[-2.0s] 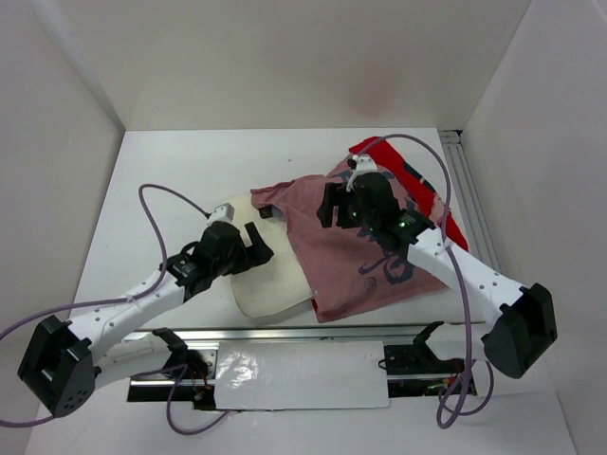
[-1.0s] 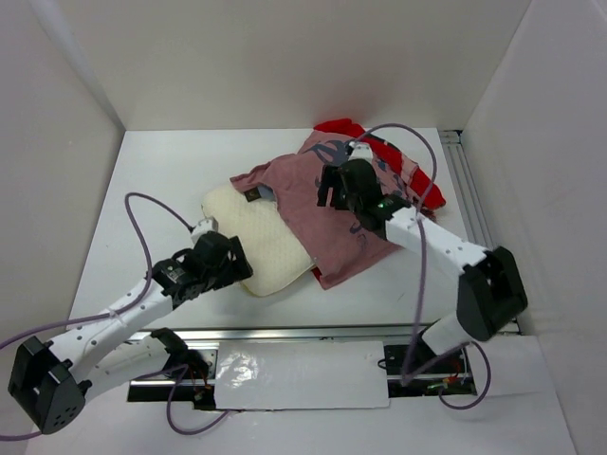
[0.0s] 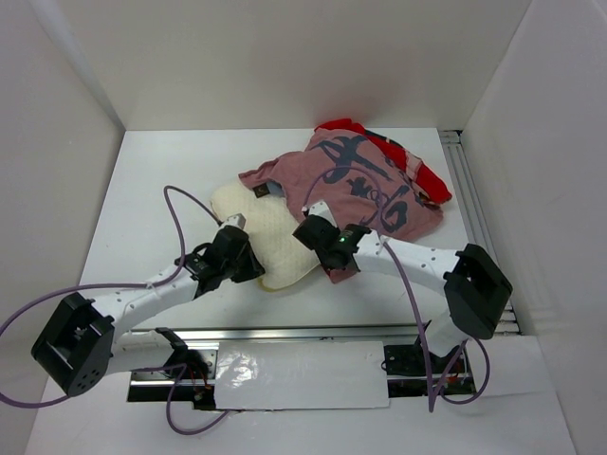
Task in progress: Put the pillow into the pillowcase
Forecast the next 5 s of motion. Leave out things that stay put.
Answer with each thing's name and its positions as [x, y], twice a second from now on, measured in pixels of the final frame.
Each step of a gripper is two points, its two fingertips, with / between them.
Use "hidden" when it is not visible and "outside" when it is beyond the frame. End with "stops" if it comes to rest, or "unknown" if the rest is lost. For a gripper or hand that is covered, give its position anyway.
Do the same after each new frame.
cream pillow: [304, 209] [314, 208] [329, 217] [339, 229] [341, 229] [343, 229] [346, 220] [342, 197] stops
red and pink printed pillowcase: [349, 190] [359, 191] [377, 211] [393, 231] [395, 232] [396, 232] [391, 213] [375, 172] [370, 175] stops
robot's left gripper: [262, 270]/[263, 270] [284, 243]/[284, 243] [291, 231]/[291, 231] [259, 267]/[284, 261] [253, 231]/[278, 221] [281, 224]/[281, 224] [294, 217]/[294, 217] [300, 218]/[300, 218] [290, 222]/[290, 222] [293, 224]/[298, 223] [268, 252]/[288, 248]
robot's right gripper: [335, 256]/[335, 256] [300, 251]/[300, 251] [297, 263]/[297, 263] [292, 260]/[309, 244] [287, 176]/[306, 168] [313, 170]/[313, 170] [282, 147]/[282, 147] [269, 162]/[269, 162] [265, 191]/[275, 184] [285, 212]/[308, 196] [321, 215]/[347, 204]

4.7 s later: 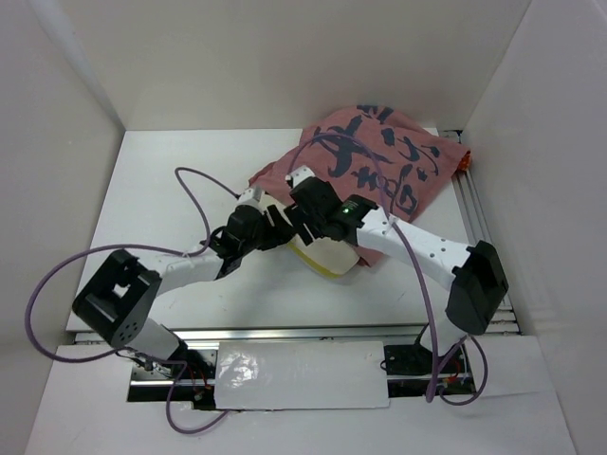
cream pillow: [342, 200] [338, 199] [336, 199] [336, 197] [338, 192] [335, 187] [333, 190] [340, 199] [343, 205] stops
red and pink printed pillowcase: [366, 177] [366, 177] [366, 177] [366, 175] [365, 170] [360, 176] [356, 191] [362, 197] [366, 201] stops
robot's left gripper: [280, 235]/[296, 230] [279, 263]/[300, 262] [303, 259]/[319, 260] [312, 255]/[320, 255] [318, 252]/[320, 252] [325, 207]/[325, 207] [326, 220]/[326, 220] [299, 257]/[310, 257] [260, 265]/[275, 261] [264, 223]/[273, 218] [270, 226]/[276, 223]
robot's right gripper: [307, 230]/[331, 215] [336, 235]/[362, 227] [357, 253]/[383, 250] [363, 252]/[385, 251] [378, 245]/[378, 245] [331, 210]/[331, 210] [318, 235]/[318, 235] [307, 264]/[322, 251] [292, 222]/[312, 212] [263, 198]/[279, 188] [288, 184]/[288, 184]

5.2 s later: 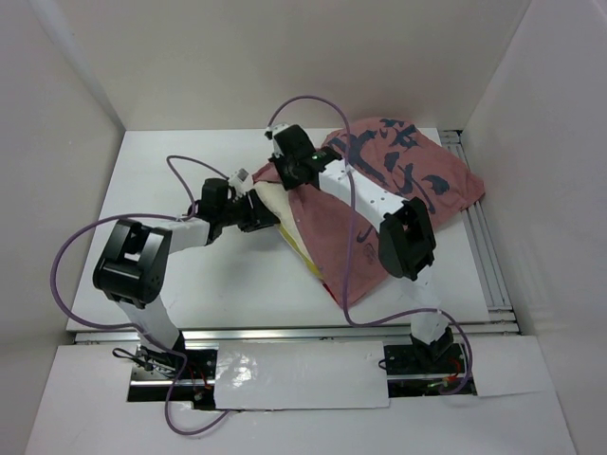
cream pillow: [343, 205] [349, 203] hidden hidden [358, 194] hidden hidden hidden hidden hidden [324, 179]
red and pink printed pillowcase: [369, 201] [367, 196] [357, 194] [368, 189] [367, 194] [362, 197] [359, 198] [358, 198] [358, 198] [357, 197] [332, 173]
robot's left gripper: [274, 224]/[281, 220] [302, 215]/[302, 215] [311, 179]/[311, 179] [310, 212]/[310, 212] [270, 243]/[279, 239] [226, 261]/[241, 253] [214, 254]/[236, 238] [229, 219]/[244, 211] [239, 210]/[239, 210] [233, 198]/[233, 198] [216, 122]/[216, 122]
robot's right gripper: [286, 183]/[286, 183] [271, 167]/[271, 167] [266, 171]/[266, 171] [275, 189]/[275, 189] [269, 190]/[269, 190] [256, 225]/[256, 225] [261, 254]/[283, 238] [324, 263]/[355, 259] [352, 293]/[383, 294] [354, 287]/[357, 287] [371, 178]/[371, 178]

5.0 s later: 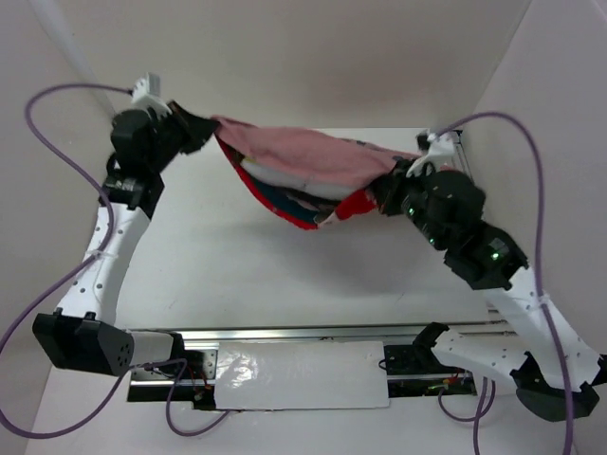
cream pillow: [324, 179] [309, 173] [292, 151] [270, 140] hidden hidden hidden hidden hidden hidden hidden
red and pink printed pillowcase: [332, 173] [314, 182] [290, 150] [264, 143] [286, 176] [281, 198] [277, 219] [273, 230] [289, 235] stops
robot's left gripper: [216, 121]/[216, 121] [177, 68]/[177, 68] [76, 40]/[76, 40] [4, 11]/[4, 11] [175, 40]/[175, 40] [200, 130]/[224, 116] [219, 179]/[245, 167] [247, 185]/[272, 179] [266, 152]/[292, 149] [201, 212]/[229, 200] [204, 238]/[229, 223]
robot's right gripper: [371, 177]/[371, 177] [368, 114]/[368, 114] [371, 103]/[371, 103] [404, 61]/[404, 61] [412, 53]/[424, 55] [374, 131]/[396, 138] [309, 200]/[327, 198] [275, 270]/[291, 259] [293, 228]/[319, 216] [367, 198]/[393, 202] [376, 227]/[382, 228]

